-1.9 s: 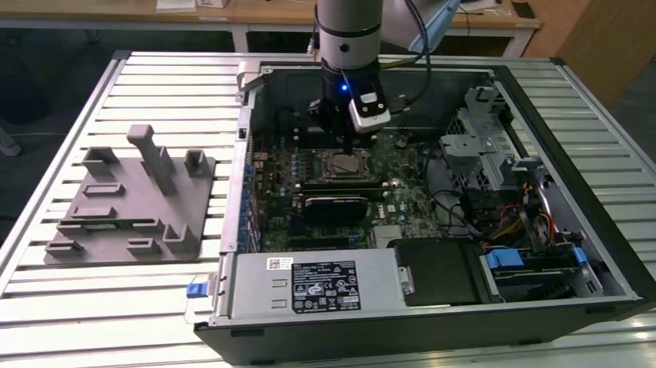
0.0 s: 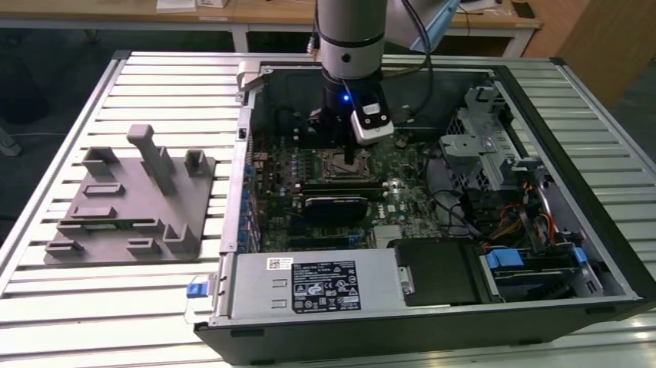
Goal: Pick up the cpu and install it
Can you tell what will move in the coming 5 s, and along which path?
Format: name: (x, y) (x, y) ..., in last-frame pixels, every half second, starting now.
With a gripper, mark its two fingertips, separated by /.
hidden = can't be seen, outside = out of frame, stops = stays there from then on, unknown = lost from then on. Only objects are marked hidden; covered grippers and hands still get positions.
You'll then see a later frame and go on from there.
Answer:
gripper: (350, 166)/(349, 166) (351, 170)/(350, 170) (350, 173)/(350, 173) (350, 173)/(349, 173) (348, 175)/(347, 175) (342, 177)/(342, 177) (342, 177)/(341, 177) (342, 179)/(341, 179) (340, 177)/(340, 177) stops

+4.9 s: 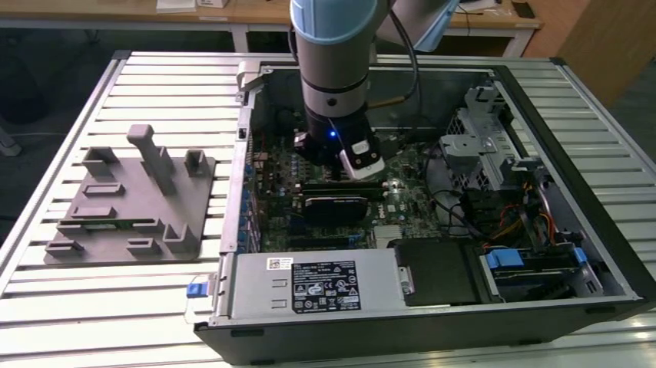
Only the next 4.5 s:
gripper: (337, 180)/(336, 180) (335, 182)/(334, 182) (333, 182)/(333, 182) (330, 182)/(330, 182) (329, 183)/(329, 183) (326, 181)/(326, 181) stops

